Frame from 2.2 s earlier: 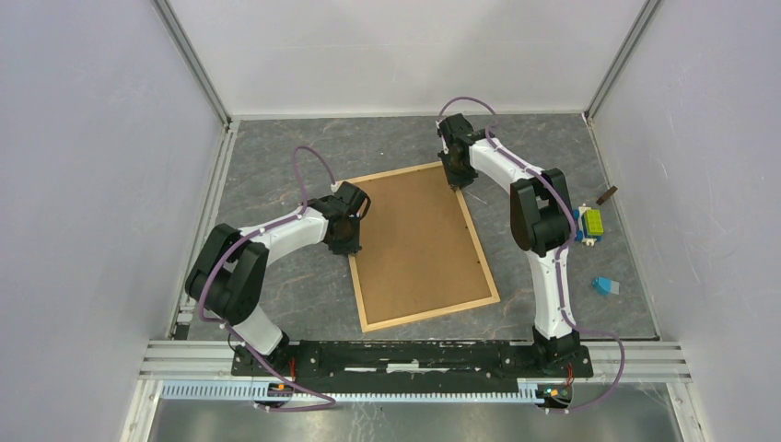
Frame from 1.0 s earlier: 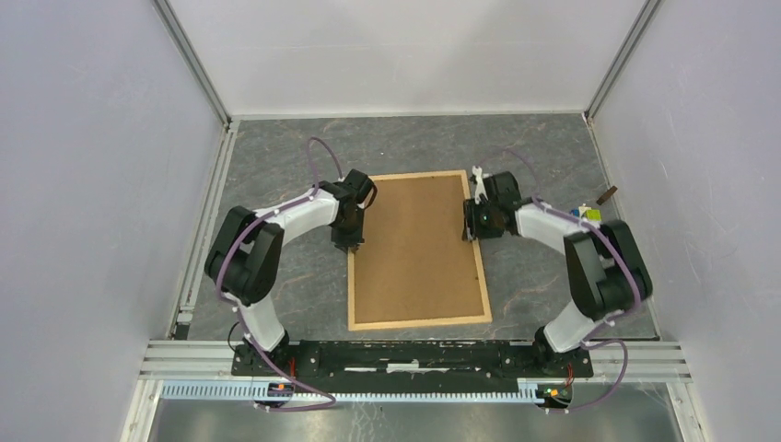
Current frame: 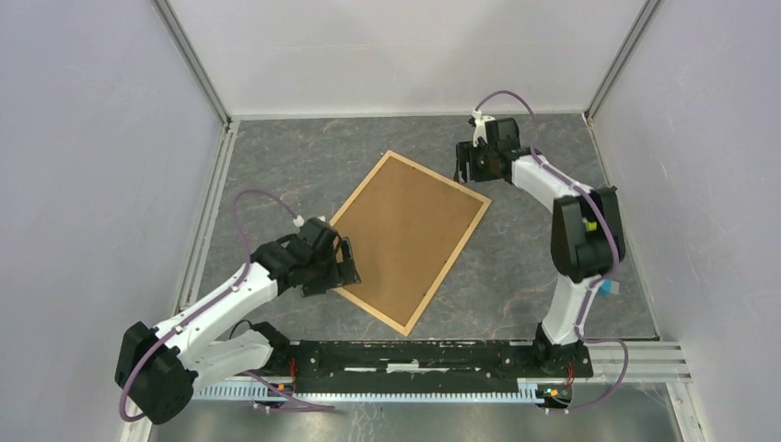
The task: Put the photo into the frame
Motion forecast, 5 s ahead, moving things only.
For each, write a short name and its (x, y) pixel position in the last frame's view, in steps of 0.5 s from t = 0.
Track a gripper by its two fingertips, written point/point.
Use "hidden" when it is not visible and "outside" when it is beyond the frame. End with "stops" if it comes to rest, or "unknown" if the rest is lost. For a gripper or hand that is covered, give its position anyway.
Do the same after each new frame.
robot's left gripper: (326, 288)/(358, 279) (341, 299)/(361, 290) (325, 272)/(332, 270) (319, 263)/(324, 263) stops
robot's right gripper: (456, 178)/(477, 175) (457, 197)/(472, 195) (479, 247)/(496, 246) (486, 228)/(494, 227) (487, 235)/(491, 235) (486, 239)/(489, 239) stops

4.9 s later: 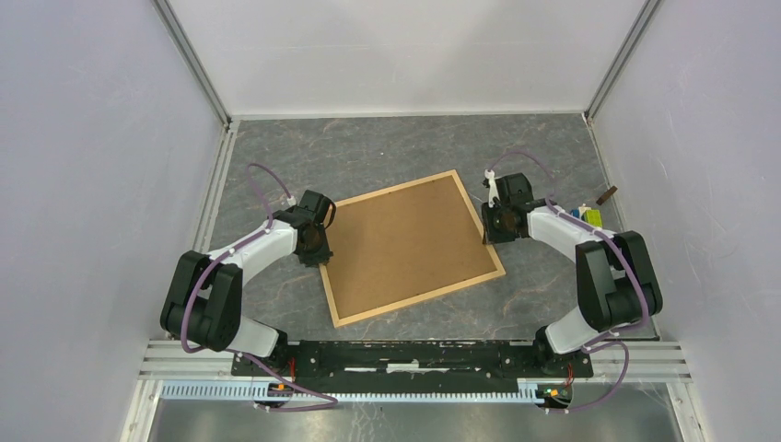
robot's left gripper: (320, 264)/(325, 263) (321, 264)/(325, 263) (320, 264)/(324, 263) (321, 264)/(325, 263) (321, 264)/(325, 263) (321, 264)/(325, 263) (321, 264)/(325, 263) (321, 264)/(325, 263) (321, 265)/(325, 264) (320, 265)/(324, 264) (322, 209)/(326, 209)
robot's right gripper: (484, 242)/(490, 241) (481, 243)/(490, 241) (473, 189)/(481, 188) (468, 197)/(472, 196) (466, 195)/(470, 194) (464, 195)/(468, 195) (464, 196)/(468, 195) (463, 198)/(467, 197) (456, 199)/(464, 197) (452, 211)/(470, 208) (457, 262)/(474, 259)

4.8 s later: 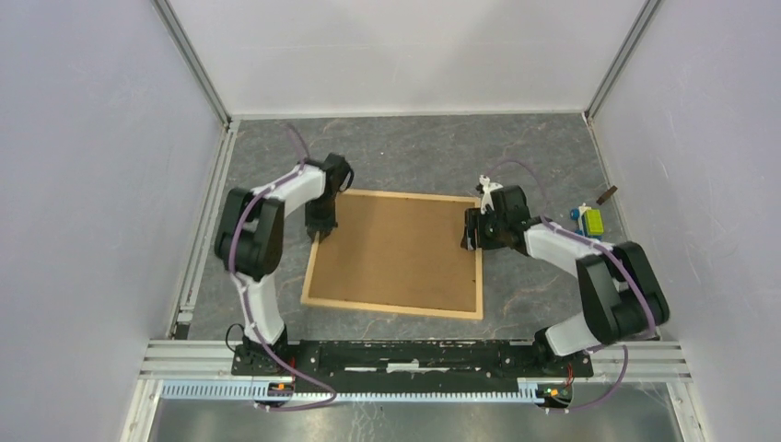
robot's left gripper: (317, 242)/(321, 242) (301, 218)/(334, 213) (338, 299)/(366, 288) (349, 291)/(359, 285) (336, 254)/(338, 253) stops
robot's right gripper: (460, 245)/(477, 242) (458, 224)/(478, 221) (451, 212)/(467, 211) (461, 233)/(477, 232) (474, 252)/(487, 250) (473, 261)/(480, 260) (471, 262)/(477, 261) (470, 264)/(476, 262) (462, 260)/(474, 257) (458, 219)/(465, 217) (457, 222)/(462, 221)

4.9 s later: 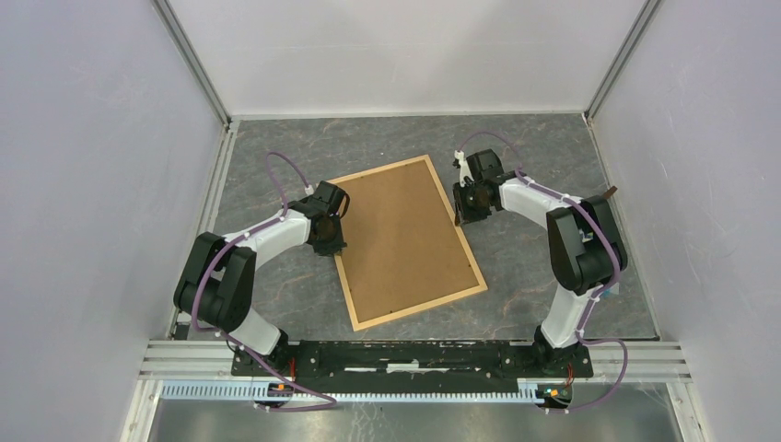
robot's left gripper: (338, 254)/(339, 254) (338, 254)/(339, 254) (338, 254)/(339, 254) (338, 254)/(339, 254) (337, 254)/(339, 254) (337, 254)/(339, 254) (337, 254)/(339, 254) (337, 254)/(339, 254) (337, 254)/(339, 254) (341, 266)/(342, 266) (340, 270)/(341, 270)
robot's right gripper: (457, 222)/(462, 221) (455, 220)/(460, 220) (453, 221)/(458, 220) (452, 224)/(457, 223) (438, 196)/(451, 194) (439, 183)/(445, 182) (439, 185)/(445, 184) (437, 186)/(442, 185) (436, 186)/(443, 184) (444, 166)/(452, 165) (433, 187)/(440, 185)

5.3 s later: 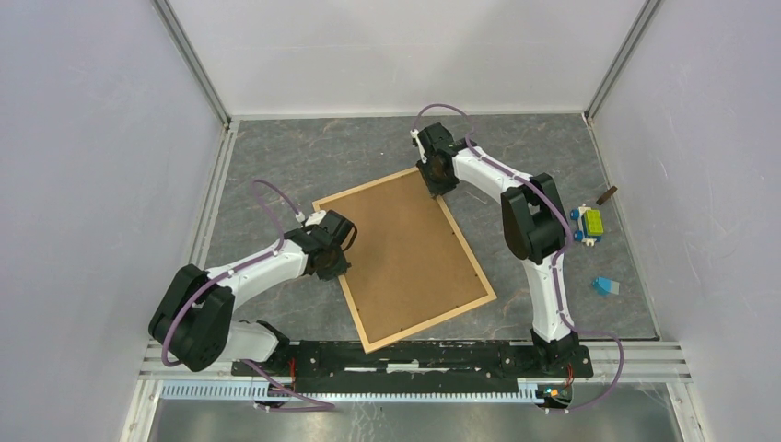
wooden picture frame with brown backing: (399, 253) (399, 253) (399, 251) (399, 249) (399, 249) (399, 241) (394, 229) (393, 225) (393, 225) (399, 222) (396, 233)
robot's left gripper: (339, 272)/(341, 272) (339, 272)/(341, 272) (339, 272)/(341, 272) (340, 271)/(342, 270) (340, 270)/(342, 270) (338, 256)/(339, 256) (340, 214)/(342, 214) (311, 209)/(345, 205) (344, 291)/(363, 276) (349, 287)/(356, 282) (323, 265)/(323, 265)
robot's right gripper: (435, 195)/(441, 193) (438, 195)/(442, 193) (438, 195)/(442, 193) (433, 194)/(439, 191) (420, 195)/(435, 190) (448, 227)/(469, 223) (432, 271)/(451, 264) (454, 213)/(476, 210) (463, 185)/(485, 185) (467, 187)/(489, 185) (476, 208)/(494, 207)

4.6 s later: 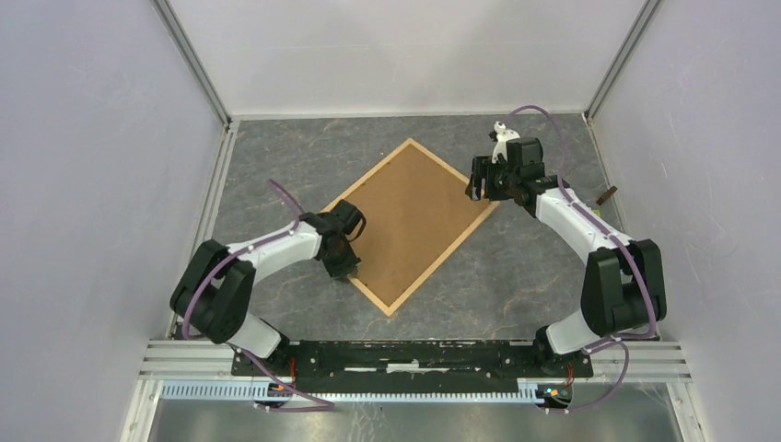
wooden picture frame with brown backing: (402, 221) (393, 237) (390, 243) stops
robot's left gripper: (351, 278)/(352, 278) (315, 263)/(315, 263) (308, 260)/(308, 260) stops
robot's right gripper: (467, 191)/(489, 189) (482, 225)/(497, 224) (482, 262)/(489, 261) (477, 262)/(483, 261) (474, 261)/(479, 260) (474, 262)/(479, 261) (470, 262)/(478, 260) (469, 233)/(480, 231) (467, 219)/(473, 218) stops

